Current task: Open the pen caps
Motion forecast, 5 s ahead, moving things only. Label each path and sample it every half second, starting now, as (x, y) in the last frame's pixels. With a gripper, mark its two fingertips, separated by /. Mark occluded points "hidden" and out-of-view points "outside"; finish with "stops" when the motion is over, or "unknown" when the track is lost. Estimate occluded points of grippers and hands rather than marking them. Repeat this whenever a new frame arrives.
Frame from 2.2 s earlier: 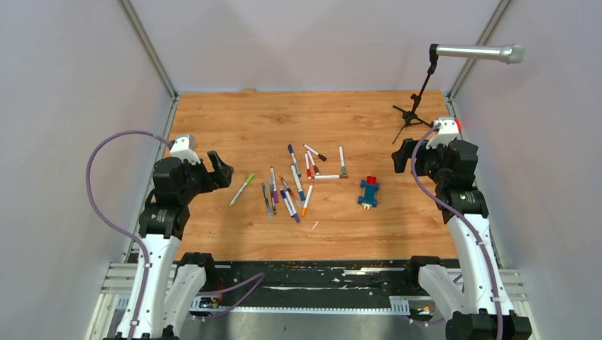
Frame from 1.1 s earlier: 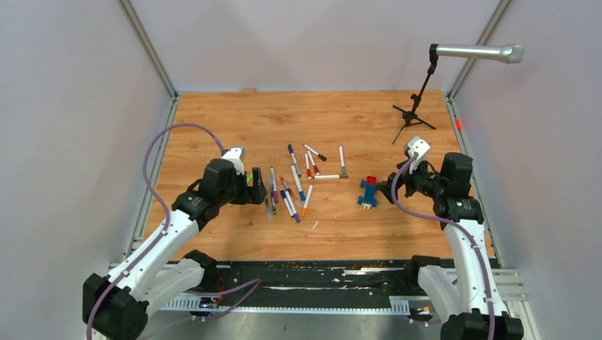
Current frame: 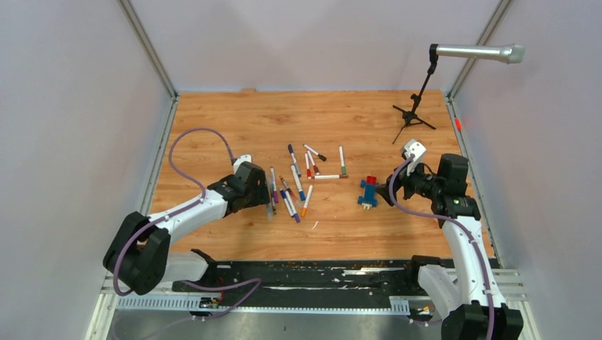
slim blue pen: (266, 199) (266, 199) (266, 200) (265, 199) (281, 177) (323, 182) (348, 185) (358, 188) stops
clear pen cap: (269, 213) (269, 213) (268, 214) (264, 212) (279, 193) (319, 200) (344, 204) (352, 208) (355, 209) stops
robot's left gripper: (246, 201)/(266, 197) (256, 197)/(269, 196) (262, 199)/(268, 198) (262, 197)/(263, 197) (283, 177)/(284, 177) (323, 178)/(323, 178) (350, 181)/(351, 182) (359, 186)/(359, 186) (361, 187)/(361, 187) (349, 193)/(363, 200) (352, 205)/(362, 210)
robot's right gripper: (374, 188)/(392, 171) (374, 188)/(392, 171) (375, 188)/(392, 171) (375, 188)/(393, 170) (369, 192)/(383, 174) (362, 187)/(369, 174) (357, 185)/(362, 175) (357, 180)/(360, 175) (354, 179)/(354, 179) stops

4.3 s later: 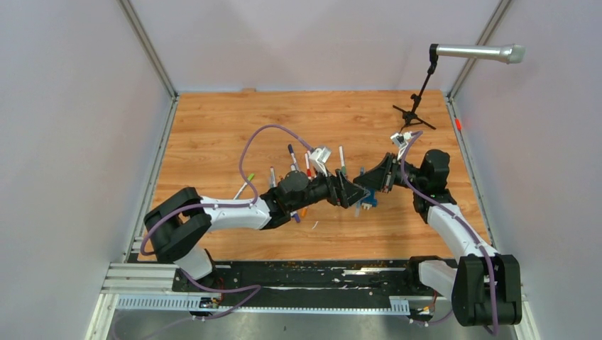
slim blue pen: (360, 190) (360, 191) (360, 192) (360, 191) (360, 190) (358, 181) (357, 167) (358, 146) (362, 118) (359, 132) (357, 143)
robot's left gripper: (354, 186)/(369, 192) (350, 202)/(361, 208) (354, 206)/(362, 209) (358, 208)/(365, 209) (351, 205)/(360, 205) (355, 206)/(355, 206) (358, 193)/(358, 193) (355, 193)/(355, 193) (337, 230)/(337, 230) (289, 176)/(289, 176) (250, 149)/(250, 149)
robot's right gripper: (353, 179)/(353, 179) (353, 180)/(353, 180) (353, 181)/(353, 180) (353, 180)/(354, 180) (353, 179)/(354, 179) (353, 180)/(353, 180) (355, 161)/(355, 162) (353, 141)/(354, 141) (361, 103)/(362, 103) (356, 125)/(357, 125) (353, 133)/(355, 133)

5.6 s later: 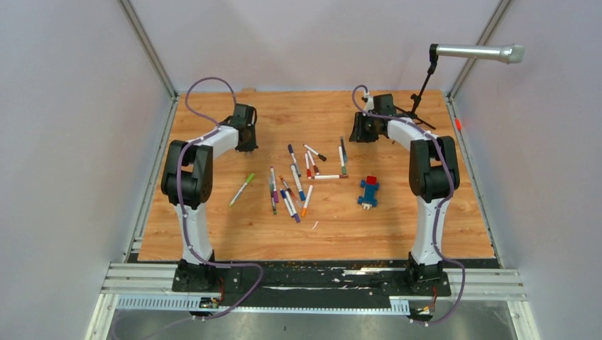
white marker with lime green tip: (242, 190) (242, 190) (242, 190) (242, 190) (242, 190) (242, 190) (242, 190) (242, 190) (244, 190) (262, 188) (311, 175)
lime green cap: (250, 178) (250, 178) (250, 178) (250, 178) (250, 178) (250, 178) hidden hidden (252, 178) (265, 173) (308, 158)
robot's left gripper: (249, 149)/(249, 149) (239, 148)/(254, 147) (237, 150)/(260, 148) (240, 189)/(260, 183) (225, 167)/(247, 169) (225, 181)/(243, 185) (230, 187)/(244, 191) (235, 190)/(244, 193) (241, 192)/(242, 193) (257, 188)/(258, 188) (312, 176)/(313, 176)
robot's right gripper: (351, 140)/(356, 141) (350, 142)/(357, 143) (351, 152)/(361, 143) (364, 175)/(375, 163) (363, 176)/(375, 163) (363, 176)/(374, 163) (363, 177)/(374, 163) (362, 177)/(373, 163) (365, 176)/(376, 162) (364, 180)/(372, 166) (350, 193)/(352, 178)

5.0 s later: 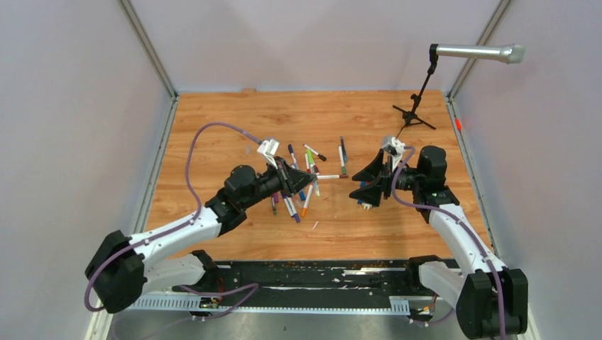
white marker with lime green tip: (314, 175) (326, 175) (338, 175) (344, 176) (344, 176) (346, 170) (350, 160) (354, 150) (352, 149) stops
lime green cap: (310, 157) (322, 158) (333, 158) hidden hidden hidden hidden hidden hidden hidden hidden
robot's left gripper: (314, 175)/(315, 175) (338, 172)/(338, 172) (347, 177)/(347, 178) (332, 164)/(348, 168) (331, 157)/(345, 155) (340, 154)/(340, 154) (277, 85)/(277, 85) (263, 162)/(263, 162) (257, 185)/(257, 185) (252, 190)/(252, 190) (252, 190)/(252, 190)
robot's right gripper: (349, 193)/(351, 178) (341, 198)/(341, 184) (340, 189)/(341, 186) (340, 191)/(340, 190) (340, 190)/(341, 189) (339, 189)/(339, 188) (334, 194)/(334, 193) (352, 168)/(353, 167) (349, 152)/(350, 152) (349, 162)/(352, 162) (347, 159)/(352, 159)

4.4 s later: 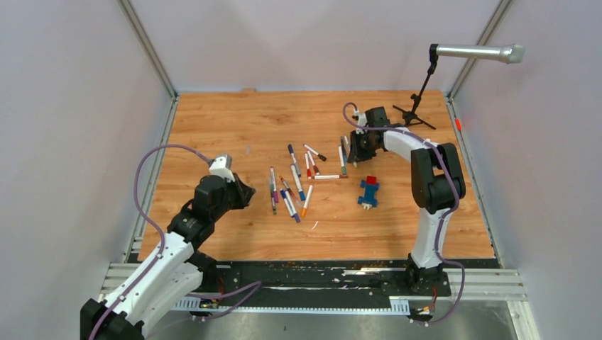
robot's left gripper: (252, 190)/(252, 190) (252, 190)/(252, 190) (255, 182)/(255, 182) (253, 166)/(253, 166) (256, 155)/(256, 155) (251, 151)/(258, 152) (245, 149)/(260, 150) (233, 163)/(258, 161) (232, 184)/(256, 179) (241, 195)/(265, 192) (243, 199)/(266, 195)
robot's right gripper: (349, 162)/(352, 161) (347, 159)/(352, 159) (347, 163)/(358, 160) (357, 168)/(374, 158) (359, 167)/(376, 156) (358, 168)/(373, 157) (370, 157)/(391, 158) (377, 157)/(400, 160) (382, 160)/(405, 161) (381, 163)/(405, 163) (375, 168)/(398, 166)

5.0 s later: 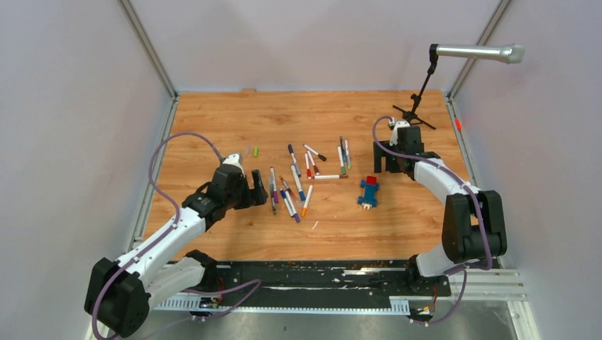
slim dark green pen: (273, 196) (273, 196) (273, 196) (273, 196) (273, 196) (272, 196) (268, 198) (267, 197) (294, 181) (324, 173) (332, 174)
robot's left gripper: (243, 199)/(266, 195) (252, 202)/(270, 199) (263, 199)/(274, 198) (266, 191)/(272, 190) (271, 192)/(274, 192) (270, 192)/(276, 191) (265, 192)/(269, 192) (263, 196)/(263, 196) (295, 177)/(295, 177) (326, 168)/(326, 168) (333, 168)/(333, 168)
robot's right gripper: (375, 167)/(398, 166) (370, 169)/(392, 168) (369, 169)/(391, 168) (370, 170)/(392, 168) (370, 170)/(392, 168) (368, 170)/(389, 168) (366, 169)/(387, 167) (353, 173)/(369, 165) (338, 191)/(341, 179) (329, 194)/(330, 184) (326, 189)/(326, 189)

